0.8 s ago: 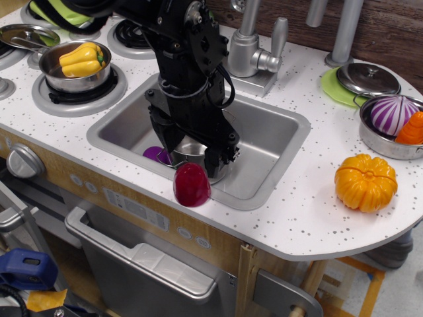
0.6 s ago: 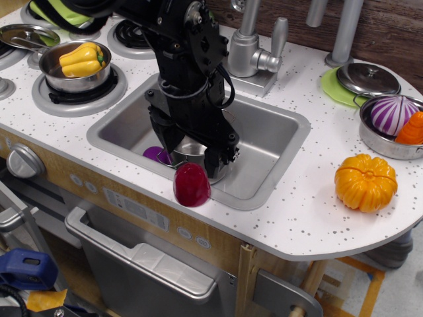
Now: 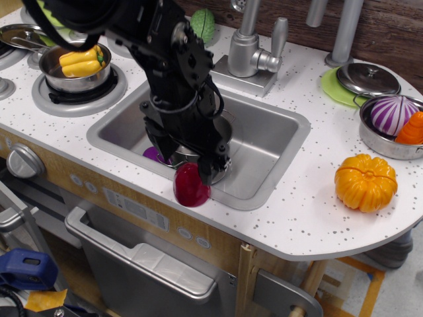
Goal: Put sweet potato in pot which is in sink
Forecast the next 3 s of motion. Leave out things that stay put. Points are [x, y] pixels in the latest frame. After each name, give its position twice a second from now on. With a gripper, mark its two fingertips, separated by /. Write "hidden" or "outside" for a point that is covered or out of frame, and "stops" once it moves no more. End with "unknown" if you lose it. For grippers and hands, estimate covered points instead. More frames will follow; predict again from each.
dark red sweet potato piece: [192, 186] [190, 185] [189, 184] [186, 175] [176, 153] [182, 151] [187, 149]
black robot gripper: [165, 160]/[207, 185] [168, 172]/[204, 195] [171, 179]/[204, 200] [171, 172]/[201, 192] [165, 145]/[188, 165] [173, 134]/[187, 151] [180, 123]/[185, 137]

